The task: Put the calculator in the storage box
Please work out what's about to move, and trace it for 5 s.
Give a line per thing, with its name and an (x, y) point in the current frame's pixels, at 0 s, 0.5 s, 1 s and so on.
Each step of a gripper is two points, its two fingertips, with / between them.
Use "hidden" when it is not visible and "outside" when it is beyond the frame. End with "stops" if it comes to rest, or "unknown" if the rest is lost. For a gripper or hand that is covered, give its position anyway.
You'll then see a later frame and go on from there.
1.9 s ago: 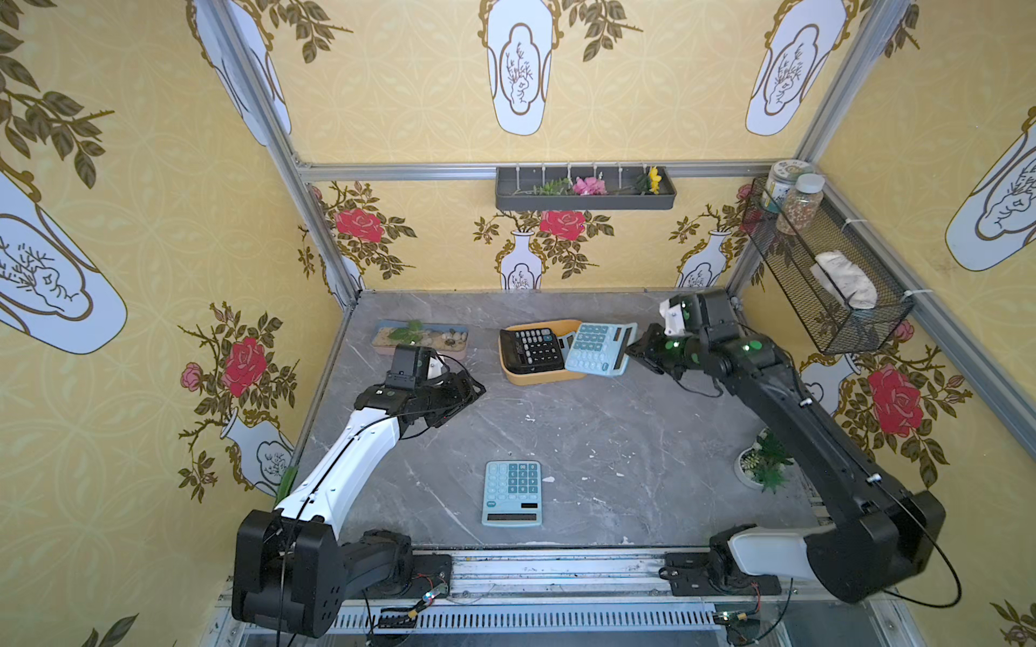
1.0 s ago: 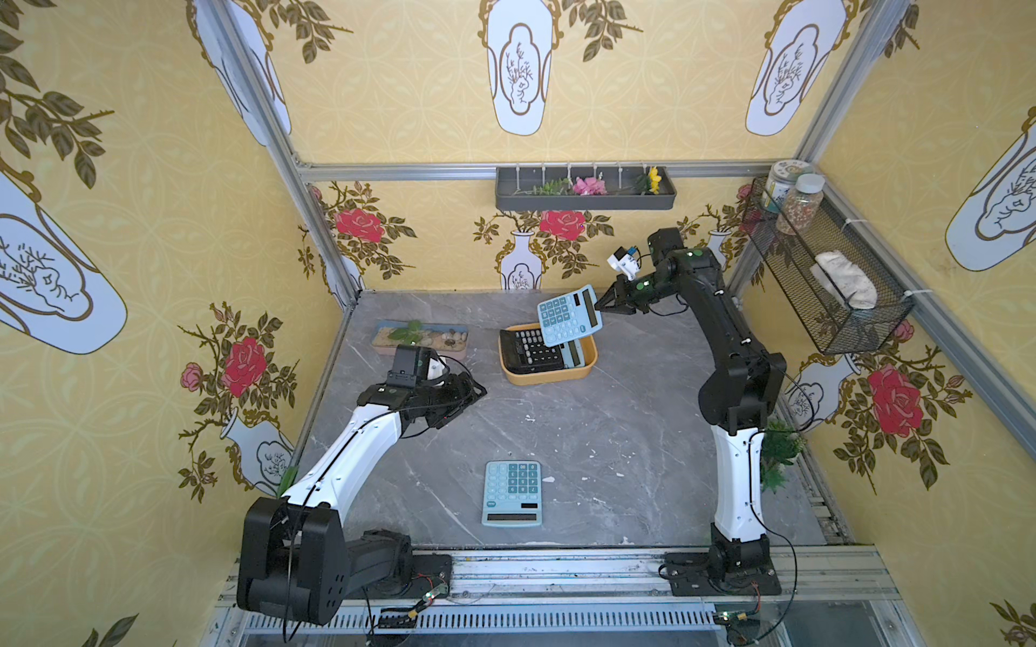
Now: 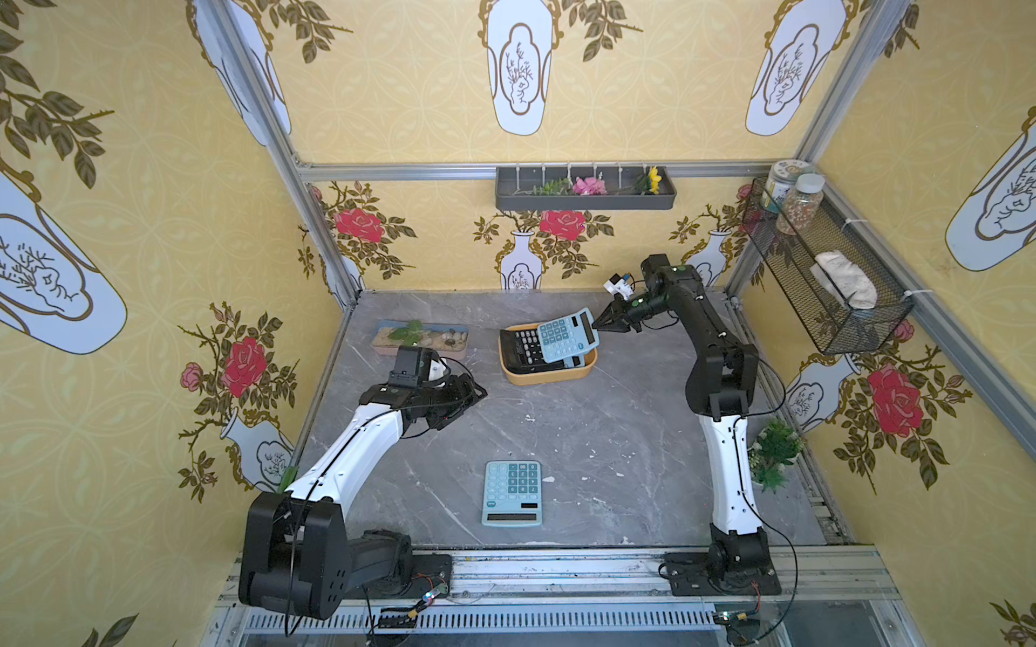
robot's left gripper: (463, 411)/(485, 393) (463, 411)/(486, 394) (463, 412)/(485, 395) (463, 414)/(486, 396) (463, 412)/(485, 395) (458, 427)/(481, 409) (471, 455)/(471, 454) (475, 481)/(475, 481) (501, 462)/(501, 462) (535, 445)/(536, 444) (483, 450)/(496, 439)
robot's right gripper: (593, 326)/(594, 327) (595, 332)/(596, 333) (596, 336)/(598, 338) (595, 334)/(599, 337) (598, 328)/(604, 332) (626, 347)/(635, 351) (573, 451)/(573, 451) (571, 483)/(571, 483) (579, 506)/(580, 506) (570, 511)/(572, 511) (573, 501)/(585, 500)

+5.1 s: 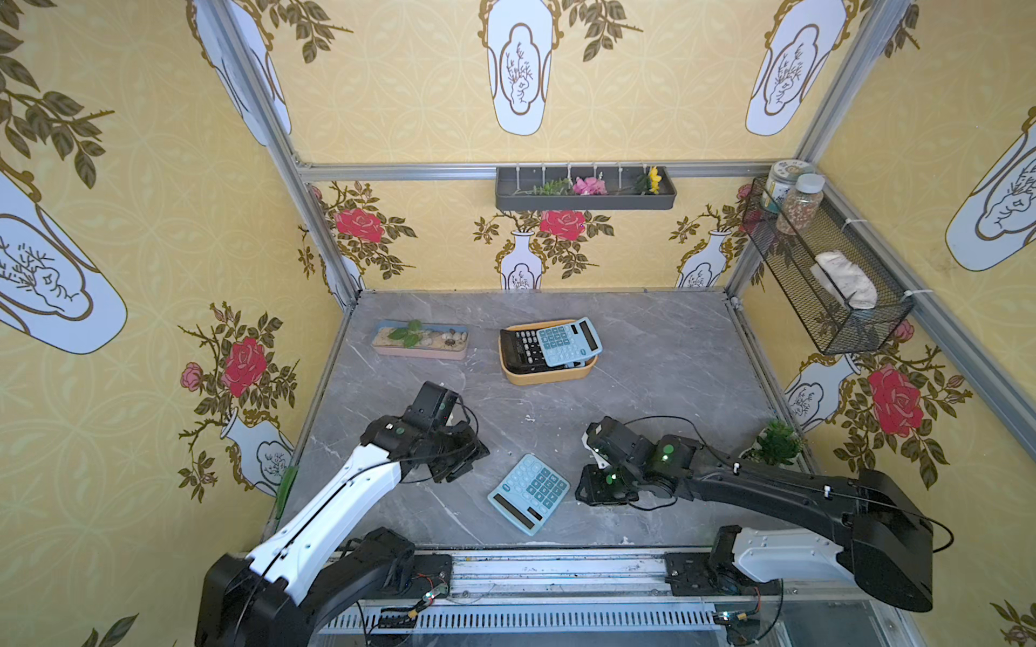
light blue calculator: (528, 493) (528, 493) (528, 493) (528, 493) (528, 493) (527, 490) (524, 460) (525, 389) (536, 333) stops
robot's left gripper: (473, 468)/(488, 455) (469, 535)/(487, 516) (491, 527)/(506, 506) (508, 525)/(518, 509) (511, 523)/(517, 513) (513, 517)/(516, 513) (497, 488)/(499, 484) (493, 379)/(498, 377) (514, 324)/(517, 322) (515, 325)/(517, 323) (515, 332)/(517, 330)
robot's right gripper: (577, 496)/(589, 496) (593, 491)/(607, 491) (597, 490)/(611, 491) (598, 492)/(612, 492) (599, 494)/(614, 495) (599, 495)/(613, 495) (600, 494)/(613, 495) (596, 488)/(609, 489) (597, 489)/(610, 491) stops

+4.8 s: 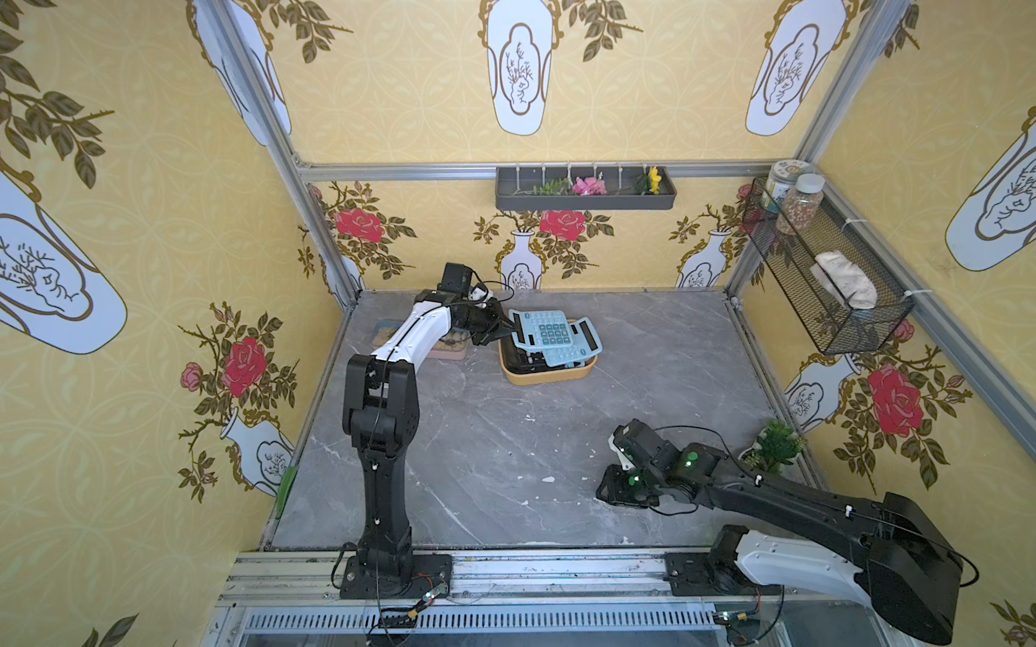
robot's left gripper: (515, 330)/(517, 328) (513, 333)/(515, 331) (512, 334)/(514, 332) (512, 337)/(514, 334) (510, 340)/(515, 334) (507, 341)/(514, 332) (480, 353)/(493, 340) (410, 400)/(442, 379) (370, 421)/(406, 397) (370, 410)/(406, 388) (362, 406)/(400, 386)
robot's right gripper: (598, 495)/(610, 497) (599, 497)/(611, 499) (598, 499)/(610, 500) (597, 502)/(609, 503) (595, 502)/(609, 504) (595, 501)/(609, 504) (599, 471)/(619, 473) (661, 407)/(705, 410) (679, 417)/(720, 425) (667, 398)/(706, 402) (667, 394)/(706, 397)

